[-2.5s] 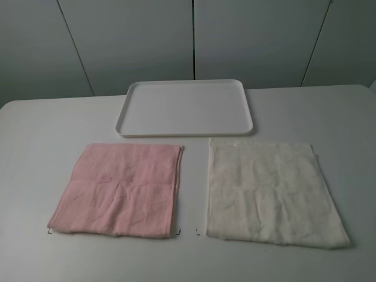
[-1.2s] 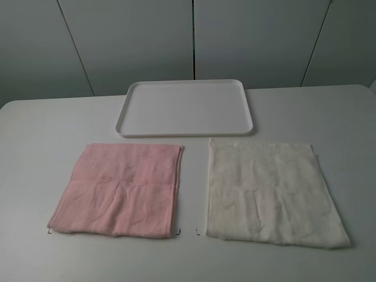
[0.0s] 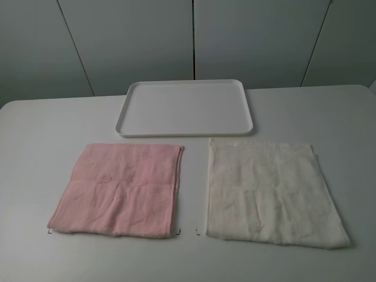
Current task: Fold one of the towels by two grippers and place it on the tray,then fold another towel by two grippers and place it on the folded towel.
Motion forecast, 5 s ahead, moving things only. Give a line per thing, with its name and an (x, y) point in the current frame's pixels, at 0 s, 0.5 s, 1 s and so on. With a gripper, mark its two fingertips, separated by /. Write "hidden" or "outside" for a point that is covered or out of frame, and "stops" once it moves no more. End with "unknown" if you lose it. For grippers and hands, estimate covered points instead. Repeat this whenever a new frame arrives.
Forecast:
left gripper: outside outside outside (26, 190)/(38, 148) (34, 212)/(44, 171) (31, 238)/(45, 197) (36, 246)/(50, 205) (41, 247)/(54, 209) stops
right gripper: outside outside (313, 129)/(339, 125) (246, 169)/(285, 166) (217, 194)/(251, 187) (205, 209)/(236, 203) (189, 227)/(215, 222) (177, 248)/(195, 242) (174, 266)/(182, 252) (165, 268)/(169, 248) (161, 268)/(164, 243)

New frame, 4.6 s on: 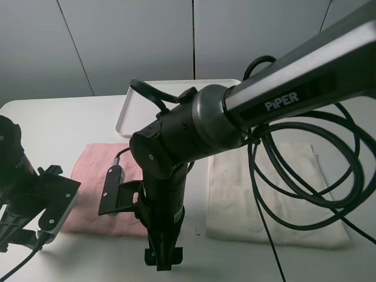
pink towel: (121, 189) (121, 189) (122, 191) (123, 192) (124, 192) (126, 187) (130, 175) (135, 168) (139, 165) (142, 163) (142, 163)
left gripper: (41, 247)/(54, 209) (41, 247)/(54, 209) (41, 247)/(54, 209) (49, 238)/(57, 214) (59, 221)/(60, 216) (62, 201)/(63, 198) (67, 174)/(67, 170) (74, 160)/(70, 158) (82, 156)/(72, 158) (90, 153)/(73, 157) (81, 146)/(46, 147)
right gripper: (163, 268)/(166, 247) (160, 268)/(163, 242) (162, 237)/(164, 233) (162, 236)/(163, 233) (161, 235)/(163, 232) (157, 215)/(159, 211) (159, 184)/(161, 181) (162, 170)/(169, 162) (162, 165)/(178, 150) (163, 161)/(187, 138) (177, 149)/(218, 132)

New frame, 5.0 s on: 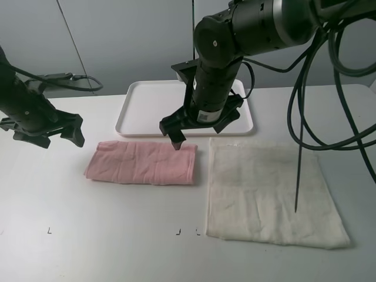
pink towel: (142, 163) (142, 163) (142, 163) (142, 163) (142, 163) (142, 163) (141, 162) (134, 161) (126, 160) (121, 162) (118, 162)
left gripper: (81, 146)/(46, 147) (97, 158)/(64, 157) (94, 167)/(61, 164) (94, 167)/(61, 164) (94, 167)/(61, 164) (94, 167)/(61, 164) (94, 167)/(61, 164) (93, 167)/(60, 164) (93, 167)/(60, 165) (94, 167)/(60, 165) (92, 164)/(59, 162)
right gripper: (177, 149)/(218, 132) (181, 150)/(222, 133) (182, 161)/(221, 145) (169, 171)/(208, 159) (169, 175)/(203, 166) (180, 169)/(188, 164) (171, 164)/(175, 161) (144, 153)/(149, 150) (120, 147)/(125, 145) (106, 154)/(111, 153) (99, 157)/(105, 157)

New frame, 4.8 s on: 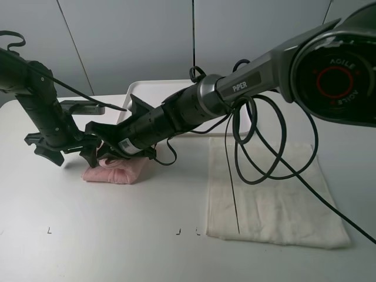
pink towel: (119, 162) (118, 162) (118, 162) (117, 160) (120, 156) (120, 156) (120, 156) (120, 157) (114, 161) (108, 165) (109, 165)
left gripper: (94, 167)/(60, 166) (90, 158)/(57, 157) (89, 113)/(55, 112) (89, 100)/(55, 99) (89, 100)/(55, 99) (88, 101)/(55, 99) (88, 102)/(55, 100) (89, 105)/(56, 103) stops
right gripper: (99, 157)/(104, 157) (100, 157)/(105, 157) (99, 158)/(105, 158) (83, 155)/(99, 157) (74, 126)/(107, 131) (126, 126)/(157, 123) (151, 136)/(178, 131) (144, 148)/(171, 144) (126, 155)/(155, 151) (111, 159)/(143, 157) (110, 157)/(146, 162)

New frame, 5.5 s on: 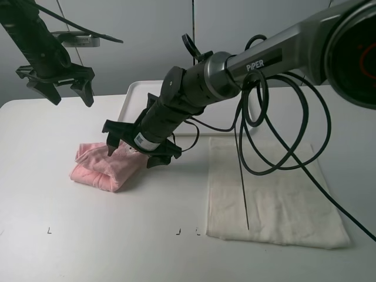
pink towel: (110, 166) (108, 166) (106, 166) (114, 158) (147, 130) (179, 102) (185, 103) (190, 106) stops
left gripper: (90, 106)/(57, 105) (90, 107)/(57, 105) (90, 107)/(57, 105) (90, 107)/(57, 105) (91, 107)/(58, 105) (92, 106)/(59, 105) (92, 106)/(59, 105) (93, 104)/(61, 102) (94, 104)/(63, 101) (101, 103)/(72, 100) (129, 108)/(104, 99)
right gripper: (109, 155)/(148, 167) (115, 157)/(142, 167) (121, 158)/(135, 164) (132, 152)/(137, 154) (161, 124)/(165, 126) (189, 97)/(193, 98) (191, 96)/(198, 98) (185, 91)/(216, 96) (182, 98)/(212, 97) (200, 73)/(233, 66) (241, 89)/(279, 78)

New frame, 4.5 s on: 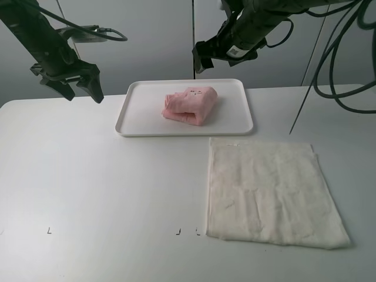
left gripper: (100, 103)/(70, 100) (128, 108)/(102, 99) (175, 125)/(158, 112) (206, 152)/(198, 135) (208, 175)/(207, 157) (207, 197)/(212, 179) (208, 213)/(214, 196) (210, 228)/(215, 213) (209, 247)/(221, 240) (202, 249)/(215, 243) (202, 264)/(216, 257)
right gripper: (199, 72)/(231, 65) (239, 88)/(278, 77) (302, 123)/(331, 120) (363, 179)/(372, 173) (365, 216)/(370, 195) (359, 250)/(362, 212) (352, 254)/(355, 215) (346, 254)/(349, 216) (348, 262)/(350, 224) (350, 269)/(349, 230) (350, 269)/(349, 230)

